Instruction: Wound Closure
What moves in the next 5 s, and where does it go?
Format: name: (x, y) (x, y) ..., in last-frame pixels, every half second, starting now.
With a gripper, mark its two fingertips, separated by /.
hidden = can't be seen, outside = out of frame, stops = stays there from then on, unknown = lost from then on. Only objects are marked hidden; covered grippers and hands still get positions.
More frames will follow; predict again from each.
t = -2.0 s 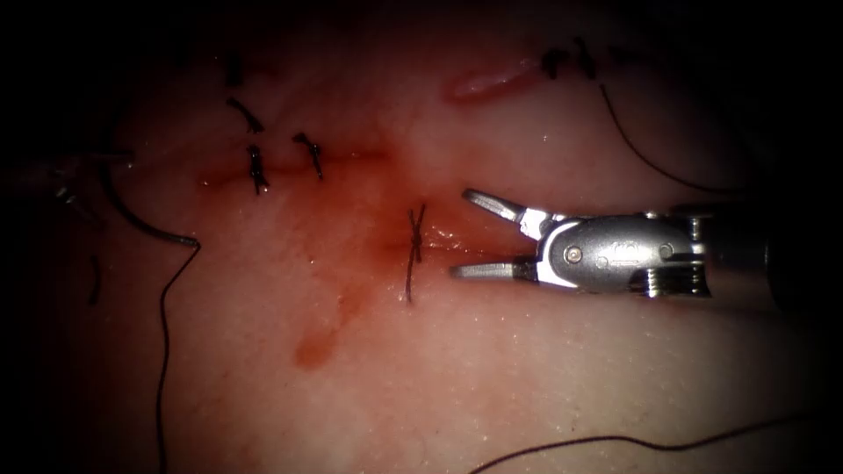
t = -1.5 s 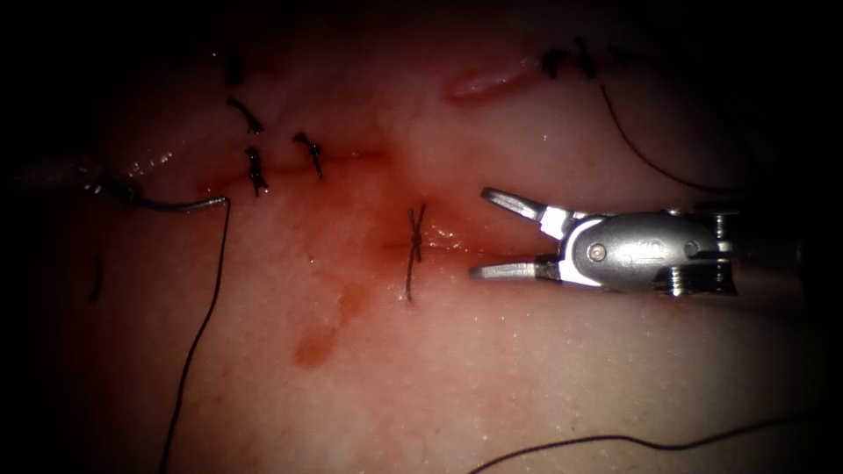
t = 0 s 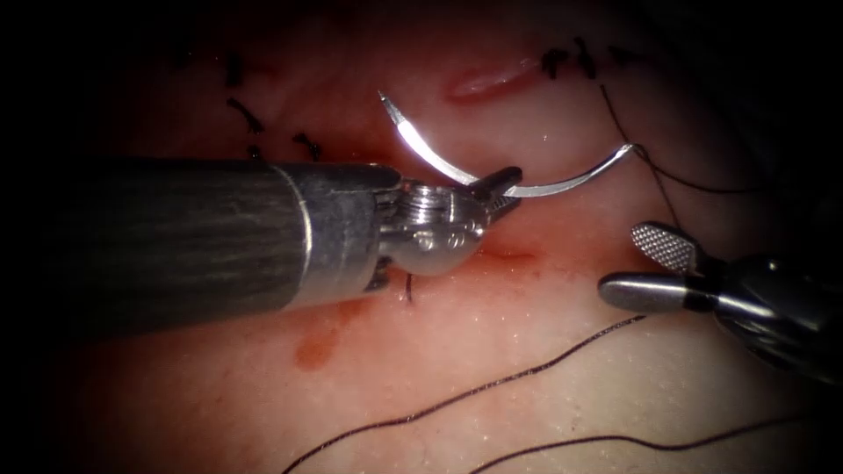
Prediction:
curved metal suture needle: (495, 176) (486, 185) (483, 189) (485, 190) (496, 199) (523, 230) (515, 234) (509, 208) (500, 207) (505, 209) (477, 184)
black suture thread: (533, 362) (542, 327) (548, 307) (549, 297) (545, 293) (536, 303) (524, 304) (501, 287) (503, 275) (531, 278) (573, 294)
left gripper: (520, 171)/(519, 200) (512, 181)/(513, 210) (509, 185)/(511, 215) (512, 186)/(514, 216) (508, 183)/(516, 247) (483, 174)/(494, 339) (473, 169)/(440, 312) (497, 162)/(468, 252) (463, 208)/(454, 247) (455, 228)/(452, 249) (449, 217)/(448, 240)
right gripper: (634, 229)/(599, 287) (618, 180)/(601, 229) (604, 169)/(594, 209) (586, 176)/(577, 202) (576, 182)/(570, 197) (599, 195)/(597, 221) (610, 200)/(611, 229) (589, 193)/(590, 226) (571, 203)/(574, 235) (566, 176)/(559, 271) (589, 130)/(557, 230)

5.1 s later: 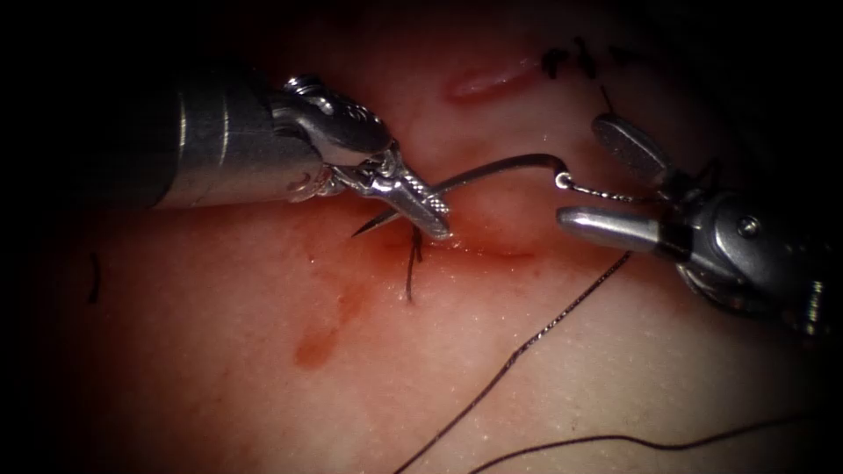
curved metal suture needle: (469, 178) (465, 170) (470, 180) (464, 188) (464, 186) (465, 189) (474, 185) (546, 174) (541, 166) (524, 166) (515, 171)
black suture thread: (582, 298) (577, 253) (567, 249) (551, 232) (515, 223) (500, 219) (503, 220) (539, 245) (521, 255) (502, 258) (494, 261)
left gripper: (448, 213)/(447, 237) (476, 198)/(477, 222) (489, 205)/(494, 227) (489, 208)/(494, 229) (489, 202)/(495, 224) (489, 201)/(495, 222) (481, 185)/(505, 217) (470, 182)/(497, 263) (486, 249)/(496, 288) (495, 289)/(497, 302) (495, 301)/(497, 315)
right gripper: (595, 120)/(557, 217) (558, 104)/(510, 179) (544, 109)/(500, 191) (527, 86)/(485, 171) (492, 80)/(452, 163) (476, 78)/(440, 157) (471, 97)/(454, 138) (540, 103)/(529, 132) (530, 106)/(522, 133) (510, 111)/(504, 139) (500, 118)/(493, 146)

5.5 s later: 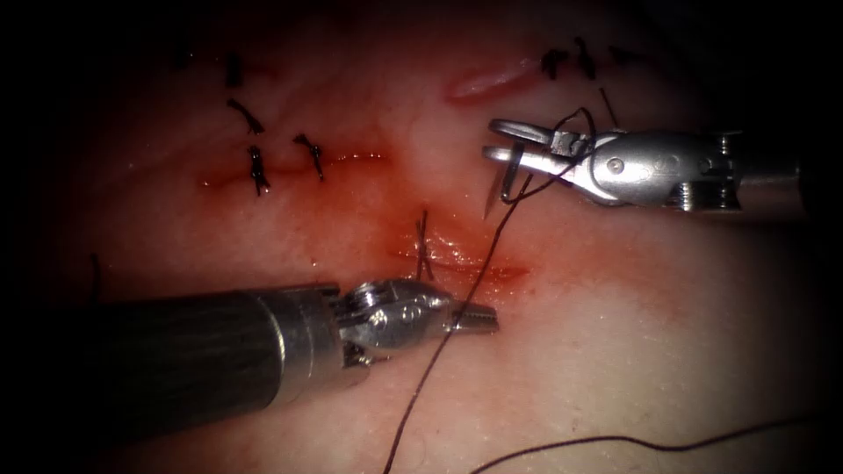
curved metal suture needle: (506, 175) (500, 198) (492, 219) (486, 239) (480, 251) (469, 251) (461, 252) (458, 256) (460, 259) (463, 265) (454, 273)
black suture thread: (486, 263) (476, 276) (474, 289) (479, 304) (477, 308) (460, 313) (451, 316) (450, 319) (451, 320) (449, 327) (448, 334)
left gripper: (495, 312)/(498, 327) (480, 294)/(483, 313) (482, 294)/(486, 315) (494, 305)/(498, 327) (494, 308)/(498, 332) (479, 318)/(483, 342) (472, 325)/(476, 350) (472, 329)/(476, 355) stops
right gripper: (490, 125)/(483, 153) (481, 149)/(476, 177) (473, 173)/(466, 198) (471, 193)/(463, 219) (463, 205)/(455, 231) (454, 206)/(445, 232) (446, 208)/(436, 233) (443, 212)/(433, 238) (446, 214)/(435, 241) (447, 219)/(437, 245) (446, 227)/(438, 252)

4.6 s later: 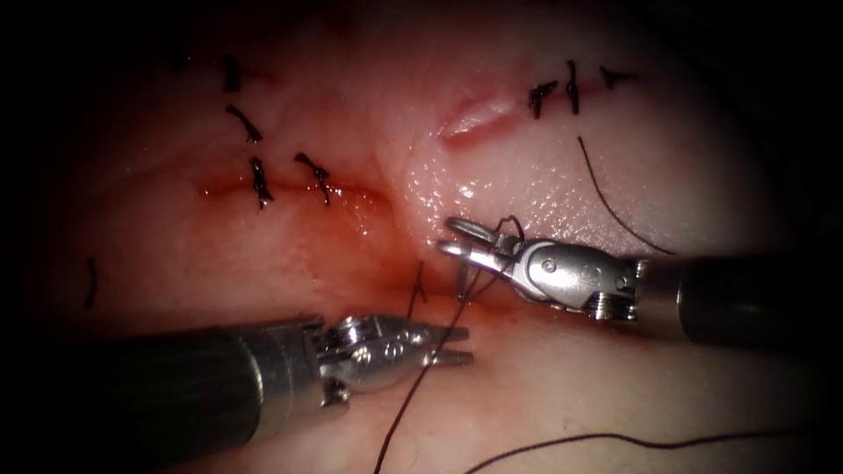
curved metal suture needle: (464, 267) (450, 275) (436, 282) (437, 283) (447, 288) (449, 292) (453, 291) (507, 274) (515, 258) (521, 243) (515, 236)
black suture thread: (448, 329) (448, 336) (449, 342) (452, 342) (456, 342) (461, 342) (464, 342) (479, 332) (491, 330) (502, 329) (506, 327)
left gripper: (469, 333)/(473, 358) (468, 335)/(472, 360) (468, 337)/(472, 362) (468, 338)/(473, 362) (466, 342)/(470, 367) (468, 350)/(472, 375) (468, 350)/(472, 375) (469, 353)/(474, 378) (469, 356)/(473, 382) stops
right gripper: (447, 221)/(437, 246) (446, 230)/(438, 255) (445, 238)/(439, 263) (448, 241)/(441, 265) (450, 242)/(445, 265) (450, 245)/(447, 265) (454, 244)/(449, 263) (470, 242)/(464, 275) (513, 245)/(500, 296) (545, 243)/(527, 309) (536, 219)/(520, 288)

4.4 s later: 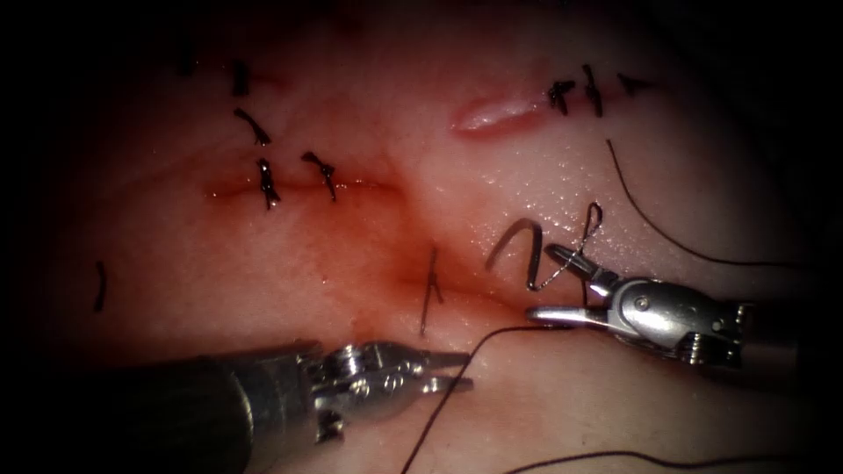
curved metal suture needle: (522, 245) (516, 237) (511, 230) (507, 224) (507, 222) (503, 222) (499, 221) (485, 241) (470, 262) (479, 265) (469, 279)
black suture thread: (501, 329) (505, 327) (510, 325) (514, 324) (516, 323) (517, 320) (519, 318) (509, 324) (498, 334) (498, 335) (489, 335)
right gripper: (547, 248)/(528, 313) (538, 224)/(521, 292) (530, 200)/(514, 271) (521, 178)/(506, 250) (512, 161)/(495, 232) (502, 169)/(488, 221) (492, 178)/(481, 211) (473, 199)/(465, 225) (456, 219)/(448, 245) (468, 221)/(458, 249) (462, 233)/(450, 263)

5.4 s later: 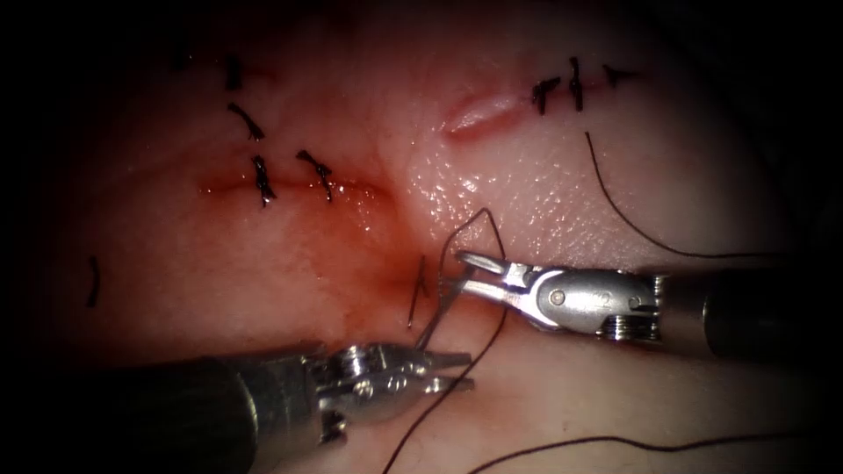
curved metal suture needle: (448, 302) (440, 300) (448, 292) (456, 266) (448, 237) (437, 219) (445, 219) (501, 229) (494, 225) (490, 215) (489, 212)
black suture thread: (477, 334) (474, 333) (481, 340) (485, 330) (482, 316) (478, 307) (484, 307) (522, 308) (527, 299) (519, 276) (511, 263)
left gripper: (470, 358)/(474, 383) (469, 355)/(473, 382) (476, 375)/(478, 400) (482, 390)/(485, 416) (478, 383)/(481, 409) stops
right gripper: (458, 255)/(443, 282) (454, 248)/(447, 276) (460, 242)/(456, 263) (464, 234)/(460, 255) (460, 224)/(452, 244) (455, 227)/(447, 247) (462, 232)/(454, 253) (541, 236)/(525, 286) (533, 245)/(520, 308) (532, 182)/(511, 248) (493, 150)/(483, 228)

